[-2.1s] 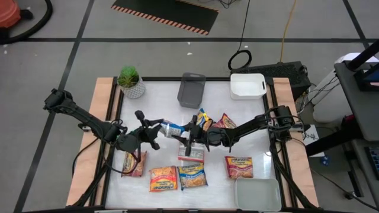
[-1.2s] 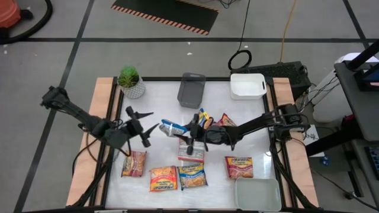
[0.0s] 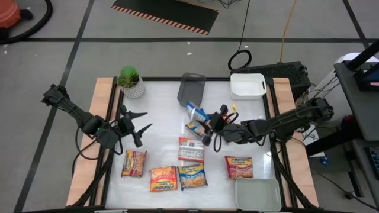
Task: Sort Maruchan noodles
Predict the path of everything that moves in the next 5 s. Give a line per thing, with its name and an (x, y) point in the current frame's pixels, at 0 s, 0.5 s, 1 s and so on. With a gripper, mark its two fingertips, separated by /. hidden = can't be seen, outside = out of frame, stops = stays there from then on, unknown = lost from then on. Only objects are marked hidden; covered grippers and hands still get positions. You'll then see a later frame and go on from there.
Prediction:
blue ramen packet: (197, 113) (215, 92) (240, 76) (246, 76) (244, 77) (243, 78) (243, 78) (243, 79) (242, 80) (240, 81) (236, 82)
robot's left gripper: (148, 113)/(153, 124) (148, 113)/(153, 124) (150, 114)/(155, 125) (154, 117)/(158, 127) (155, 115)/(159, 125) (157, 117)/(161, 127) stops
robot's right gripper: (197, 119)/(200, 115) (214, 95)/(218, 92) (238, 80)/(243, 79) (243, 80)/(248, 79) (240, 82)/(245, 81) (239, 81)/(243, 81) (239, 80)/(244, 80) (241, 82)/(245, 82) (240, 84)/(244, 84) (238, 85)/(244, 85) (233, 84)/(240, 83)

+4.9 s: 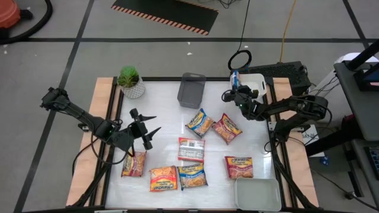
robot's left gripper: (157, 117)/(161, 127) (158, 118)/(162, 128) (158, 118)/(162, 128) (158, 118)/(162, 128) (158, 118)/(162, 128) (158, 114)/(163, 124) (171, 126)/(172, 137) (175, 128)/(177, 138) stops
robot's right gripper: (233, 84)/(240, 83) (229, 83)/(236, 81) (222, 92)/(228, 87) (219, 103)/(223, 98) (217, 105)/(221, 98) (218, 104)/(222, 97) (212, 112)/(217, 105) (198, 125)/(202, 118) (199, 127)/(203, 119) (200, 131)/(201, 124) (200, 132)/(201, 124)

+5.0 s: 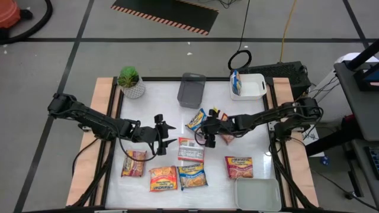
robot's right gripper: (200, 132)/(201, 124) (196, 136)/(196, 129) (197, 135)/(197, 127) (198, 136)/(198, 129) (200, 128)/(200, 124) (200, 128)/(200, 128) (208, 127)/(208, 127) (208, 129)/(207, 125) (211, 128)/(212, 123) (214, 130)/(215, 124) (211, 128)/(212, 123)

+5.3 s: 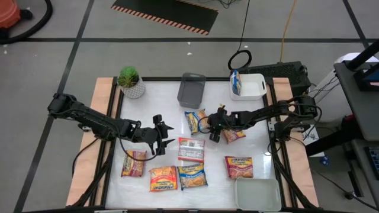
blue ramen packet: (197, 121) (197, 122) (197, 124) (196, 124) (196, 121) (196, 122) (196, 123) (196, 125) (195, 125) (188, 124) (177, 124)
robot's left gripper: (174, 129)/(175, 139) (174, 129)/(175, 139) (174, 127)/(175, 137) (174, 129)/(175, 139) (179, 125)/(181, 137) (185, 120)/(190, 133) (189, 123)/(192, 135) (190, 127)/(191, 130) (190, 127)/(191, 130) (184, 126)/(185, 129) (167, 123)/(168, 127)
robot's right gripper: (208, 127)/(209, 122) (208, 127)/(208, 127) (202, 126)/(202, 126) (202, 123)/(202, 123) (203, 118)/(203, 118) (203, 118)/(203, 118) (202, 123)/(202, 123) (202, 123)/(202, 123) (202, 123)/(203, 120) (207, 126)/(209, 117) (207, 129)/(208, 121)

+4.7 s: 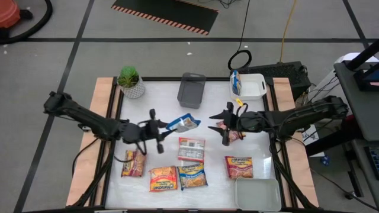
blue ramen packet: (183, 124) (171, 124) (162, 140) (155, 138) (155, 138) (155, 138) (155, 138) (159, 139) (165, 139) (165, 130) (164, 125)
robot's left gripper: (176, 125)/(177, 129) (164, 124)/(165, 128) (164, 124)/(165, 128) (161, 127)/(161, 129) (154, 133)/(155, 139) (150, 136)/(152, 141) (131, 131)/(135, 136) (139, 132)/(141, 137) (159, 128)/(160, 133) (146, 129)/(148, 134) (148, 130)/(151, 135)
robot's right gripper: (208, 127)/(209, 119) (204, 129)/(205, 120) (195, 132)/(196, 123) stops

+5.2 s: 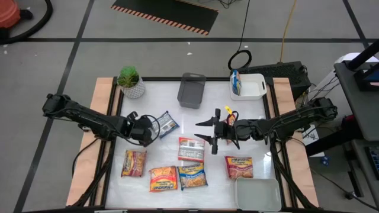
blue ramen packet: (165, 125) (165, 124) (165, 123) (165, 123) (165, 123) (165, 123) (167, 122) (168, 121) (171, 121) stops
robot's left gripper: (147, 124)/(149, 129) (145, 124)/(148, 129) (143, 111)/(146, 115) (148, 128)/(151, 131) (153, 134)/(156, 138) (154, 131)/(158, 137) (157, 127)/(162, 132) (159, 126)/(159, 126) (163, 127)/(163, 127) (160, 120)/(160, 121) (159, 120)/(159, 120)

